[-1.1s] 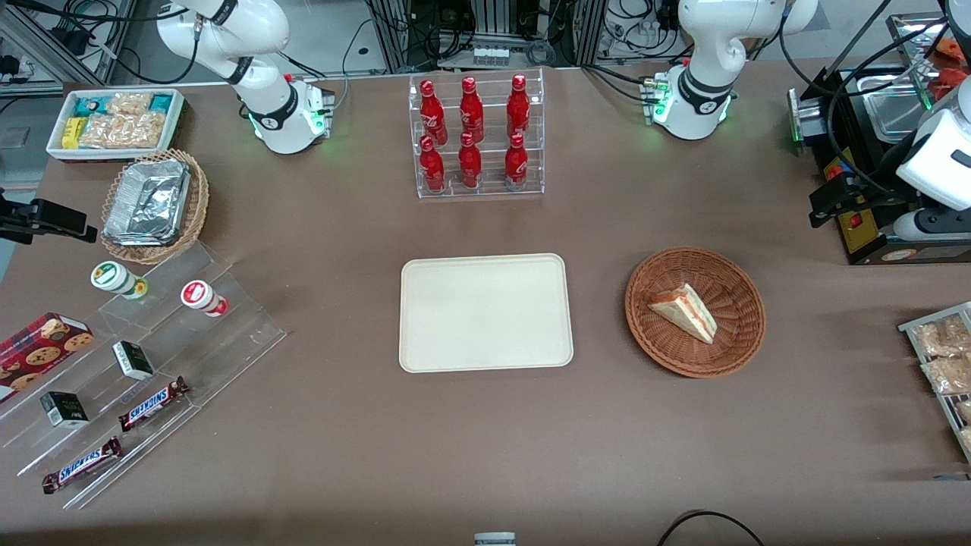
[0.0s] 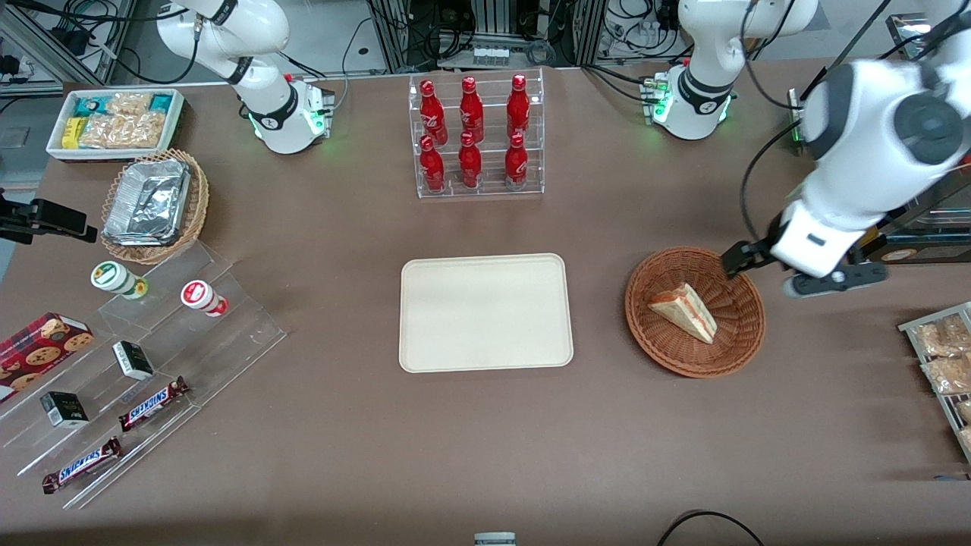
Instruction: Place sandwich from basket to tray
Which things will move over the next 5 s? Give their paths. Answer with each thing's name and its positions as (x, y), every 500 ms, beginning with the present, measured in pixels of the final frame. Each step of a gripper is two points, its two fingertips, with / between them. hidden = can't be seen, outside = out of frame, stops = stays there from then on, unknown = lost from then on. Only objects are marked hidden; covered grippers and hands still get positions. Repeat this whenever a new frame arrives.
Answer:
triangular sandwich: (686, 312) (686, 312) (686, 312) (687, 312) (682, 310) (622, 310) (533, 319) (486, 317) (480, 315) stops
gripper: (728, 276)/(778, 266) (689, 304)/(719, 276) (670, 308)/(699, 281) (671, 310)/(690, 290) (689, 300)/(698, 291) (610, 284)/(617, 281) (514, 286)/(521, 285) (482, 287)/(488, 287) (475, 289)/(485, 290) (456, 291)/(495, 292) (513, 276)/(564, 270)

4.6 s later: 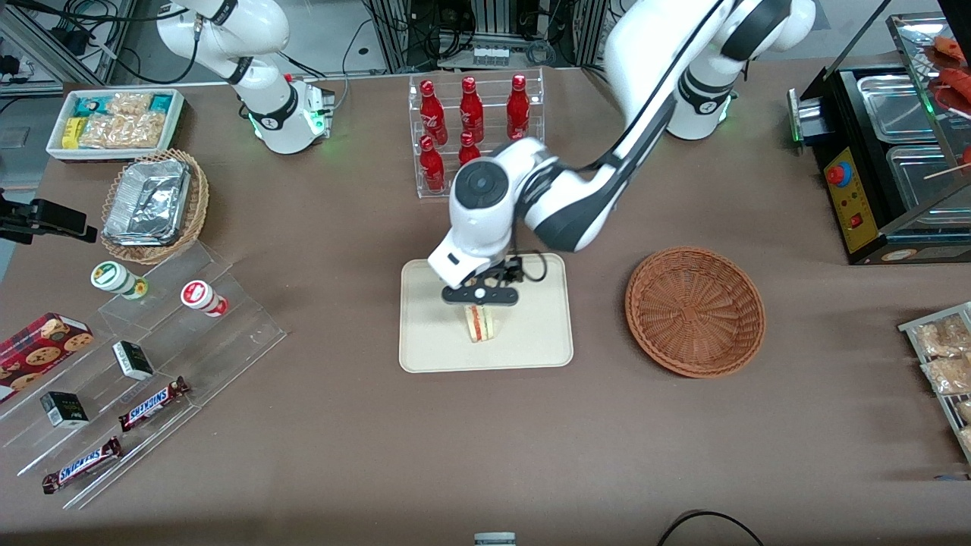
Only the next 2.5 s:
gripper: (460, 284)/(504, 285) (546, 273)/(598, 265) (675, 236)/(733, 228) (769, 223)/(833, 220) (822, 233)/(886, 230) (855, 234)/(921, 232)

